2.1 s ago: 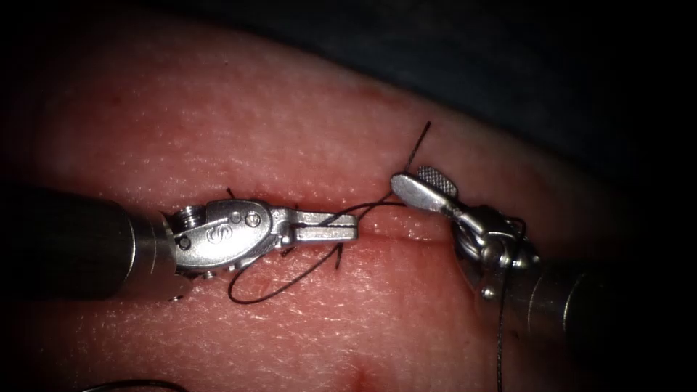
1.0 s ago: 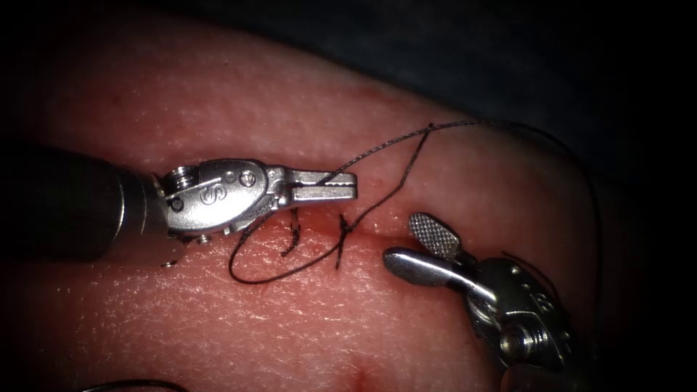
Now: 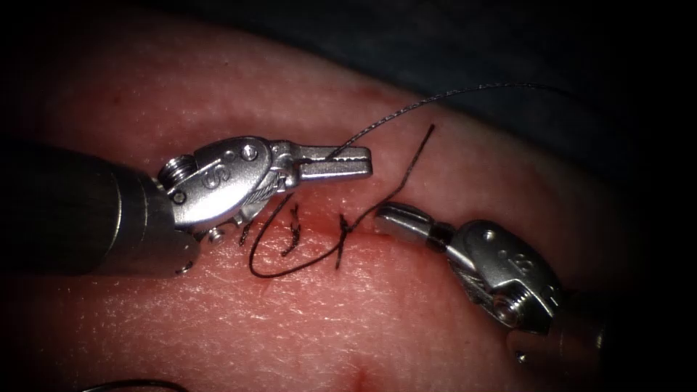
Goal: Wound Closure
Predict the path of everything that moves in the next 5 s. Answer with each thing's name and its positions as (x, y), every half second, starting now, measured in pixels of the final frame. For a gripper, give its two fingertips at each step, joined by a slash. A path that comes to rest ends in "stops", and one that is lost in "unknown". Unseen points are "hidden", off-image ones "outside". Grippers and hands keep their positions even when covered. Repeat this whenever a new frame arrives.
black suture thread: (427, 191) (436, 187) (443, 185) (449, 201) (446, 213) (440, 216) (440, 212) (441, 211) (436, 209) (444, 234) (448, 235)
left gripper: (369, 154)/(371, 170) (414, 155)/(413, 171) (442, 151)/(440, 168) (414, 153)/(411, 169) (393, 159)/(389, 174) (377, 174)/(374, 187) (365, 183)/(363, 195) (353, 192)/(355, 205) (346, 187)/(350, 200) (369, 233)/(371, 247) (371, 238)/(372, 252)
right gripper: (376, 219)/(381, 207) (318, 213)/(323, 202) (272, 219)/(276, 208) (236, 234)/(237, 224) (217, 259)/(218, 247) (247, 227)/(250, 214) (293, 190)/(298, 177) (315, 191)/(320, 179) (353, 194)/(358, 182) (354, 180)/(359, 169) (353, 181)/(363, 168)

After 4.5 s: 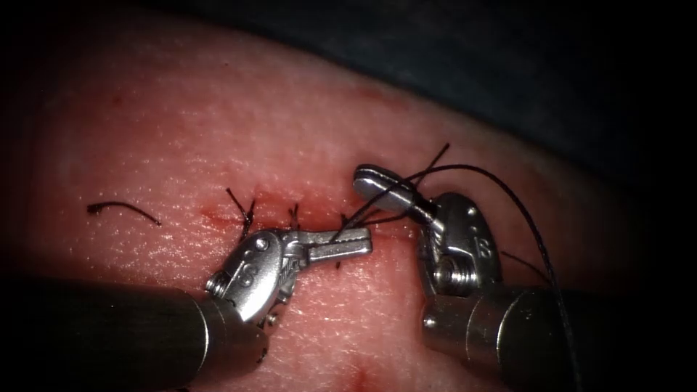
black suture thread: (444, 234) (448, 235) (446, 227) (452, 228) (460, 227) (465, 225) (469, 221) (473, 218) (474, 215) (473, 214) (470, 210)
left gripper: (369, 233)/(371, 247) (371, 238)/(372, 252) (380, 238)/(381, 253) (391, 237)/(390, 252) (410, 236)/(408, 250) (424, 233)/(422, 247) (430, 226)/(427, 240) (436, 219)/(433, 233) (439, 215)/(436, 229) (439, 214)/(436, 228) (432, 208)/(430, 222)
right gripper: (354, 180)/(359, 169) (353, 181)/(363, 168) (335, 194)/(363, 166) (342, 192)/(372, 167) (361, 180)/(398, 165) (376, 173)/(416, 163) (385, 171)/(424, 164) (394, 170)/(432, 164) (397, 164)/(435, 160) (392, 152)/(429, 149) (397, 147)/(423, 144)

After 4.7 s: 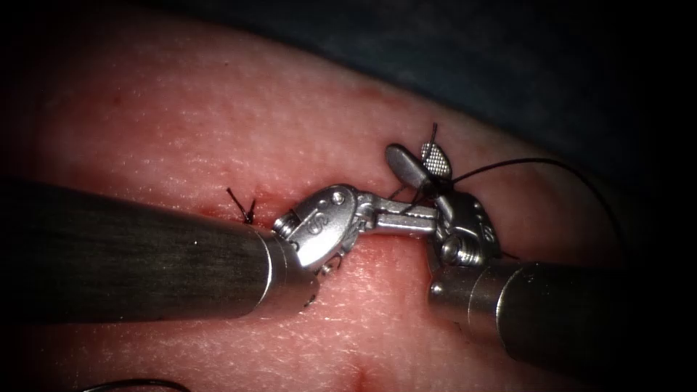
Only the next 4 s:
black suture thread: (473, 213) (469, 208) (459, 199) (442, 183) (424, 171) (407, 163) (384, 166) (382, 171) (371, 174)
left gripper: (439, 213)/(437, 228) (427, 205)/(425, 219) (406, 174)/(404, 188) (381, 112)/(380, 125) (380, 57)/(379, 69) (387, 13)/(386, 25) outside (407, 0)/(405, 7) (399, 0)/(398, 8)
right gripper: (390, 147)/(427, 145) (401, 146)/(421, 144) (403, 155)/(412, 152) (393, 179)/(403, 174) (380, 210)/(390, 204) (358, 246)/(367, 240) (322, 271)/(331, 265) (317, 288)/(327, 283) (313, 292)/(323, 286)

